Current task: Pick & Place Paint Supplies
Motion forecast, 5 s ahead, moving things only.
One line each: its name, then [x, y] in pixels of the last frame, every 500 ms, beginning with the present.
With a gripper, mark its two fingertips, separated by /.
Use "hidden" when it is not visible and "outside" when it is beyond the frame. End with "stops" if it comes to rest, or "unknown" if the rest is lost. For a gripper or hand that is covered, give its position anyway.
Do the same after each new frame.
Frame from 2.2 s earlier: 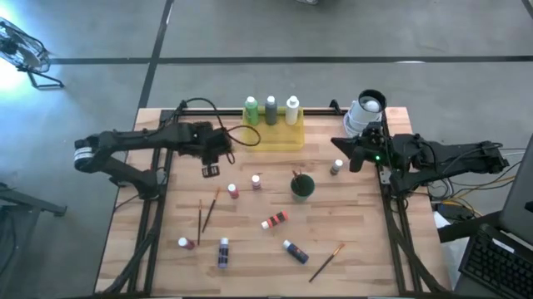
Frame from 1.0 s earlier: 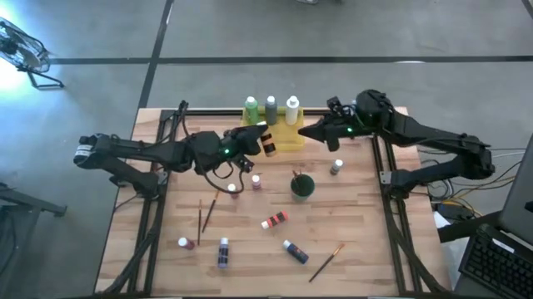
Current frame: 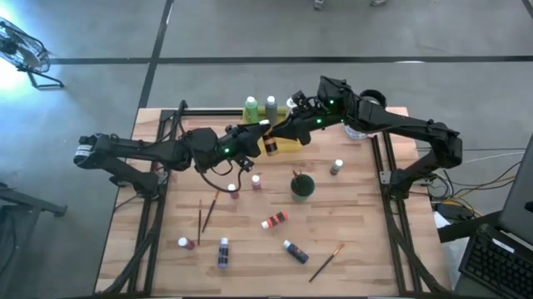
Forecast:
small orange paint bottle: [269, 138] [269, 139] [269, 140] [268, 138] [268, 135] [271, 133] [279, 131] [281, 133] [277, 135] stops
robot's left gripper: [268, 123]/[265, 122] [269, 124]/[266, 123] [269, 123]/[266, 123] [267, 119]/[264, 118] [266, 117]/[263, 117] [267, 116]/[263, 117] [244, 100]/[252, 116] [264, 130]/[261, 144] [269, 122]/[266, 136] [271, 117]/[269, 131] [272, 114]/[270, 128]
robot's right gripper: [270, 133]/[270, 130] [264, 138]/[264, 134] [262, 145]/[263, 140] [262, 148]/[262, 142] [262, 147]/[263, 143] [264, 143]/[264, 140] [279, 134]/[279, 129] [275, 145]/[276, 139] [270, 144]/[271, 138] stops

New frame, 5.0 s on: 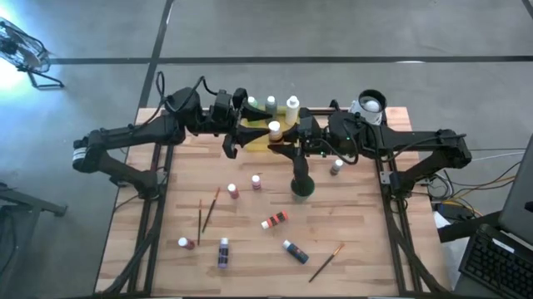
small orange paint bottle: [276, 136] [272, 138] [272, 137] [272, 134] [272, 125] [261, 105] [264, 110] [262, 121] [264, 121] [264, 119] [262, 117]
robot's left gripper: [272, 114]/[270, 128] [276, 117]/[274, 131] [276, 121]/[275, 131] [276, 122]/[275, 129] [273, 110]/[274, 117] [261, 93]/[266, 98] [263, 99]/[269, 103] [261, 113]/[266, 115] [260, 114]/[266, 115] [261, 111]/[267, 112] [260, 110]/[265, 111]
robot's right gripper: [269, 145]/[270, 139] [265, 146]/[266, 140] [266, 145]/[267, 139] [266, 146]/[267, 140] [295, 137]/[302, 122] [351, 122]/[357, 115] [377, 115]/[377, 115] [385, 114]/[386, 113] [386, 114]/[387, 113] [383, 118]/[383, 117] [383, 118]/[383, 118]

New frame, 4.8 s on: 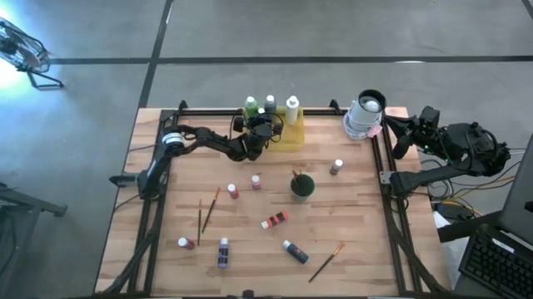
robot's left gripper: [258, 110]/[264, 110] [261, 110]/[267, 111] [259, 110]/[265, 110] [257, 110]/[263, 111] [261, 112]/[266, 113] [260, 111]/[266, 112] [257, 110]/[266, 112] [258, 110]/[266, 112] [260, 110]/[269, 112] [260, 99]/[267, 107] [205, 103]/[208, 113]
robot's right gripper: [383, 118]/[383, 118] [383, 119]/[383, 118] [383, 119]/[383, 119] [383, 119]/[383, 119] [383, 118]/[383, 118] [383, 118]/[383, 118] [383, 119]/[383, 119] [383, 119]/[383, 119] [383, 119]/[383, 119] [384, 110]/[384, 110] [351, 123]/[351, 123]

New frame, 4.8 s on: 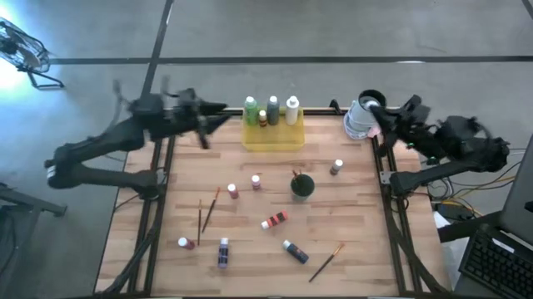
robot's left gripper: [227, 105]/[231, 114] [184, 99]/[186, 110] [167, 100]/[175, 108] stops
robot's right gripper: [367, 107]/[367, 107] [354, 148]/[356, 146] [347, 163]/[356, 158] [338, 170]/[346, 167] [337, 162]/[346, 159] [333, 164]/[341, 161] [333, 165]/[341, 162] [334, 167]/[341, 164] [335, 165]/[341, 162] [335, 166]/[340, 163] [333, 161]/[338, 158]

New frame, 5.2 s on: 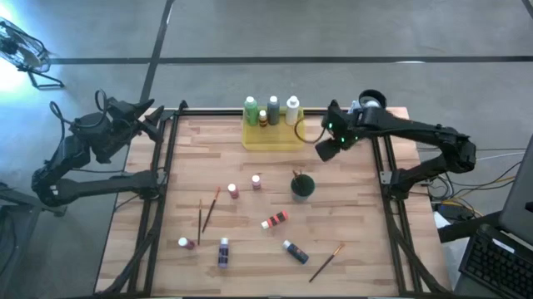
robot's right gripper: [328, 149]/[333, 146] [298, 118]/[302, 114] [284, 121]/[287, 117] [281, 114]/[286, 113] [280, 117]/[285, 116] [281, 116]/[286, 115] [282, 118]/[287, 117] [280, 118]/[287, 116] [280, 117]/[285, 116] [276, 125]/[276, 125] [267, 120]/[267, 120]

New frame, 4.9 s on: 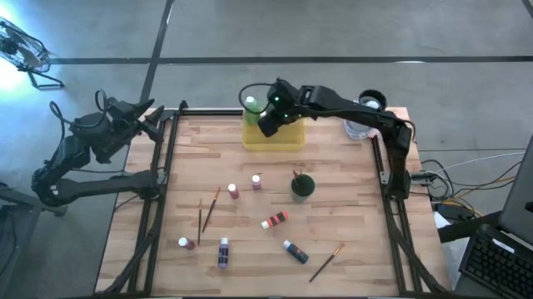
robot's right gripper: [271, 119]/[271, 119] [263, 133]/[263, 132] [260, 131]/[260, 131] [262, 126]/[262, 126] [262, 124]/[262, 124] [263, 116]/[264, 116] [264, 124]/[264, 124] [277, 122]/[277, 122] [324, 117]/[324, 117] [353, 151]/[353, 151] [364, 178]/[364, 178]

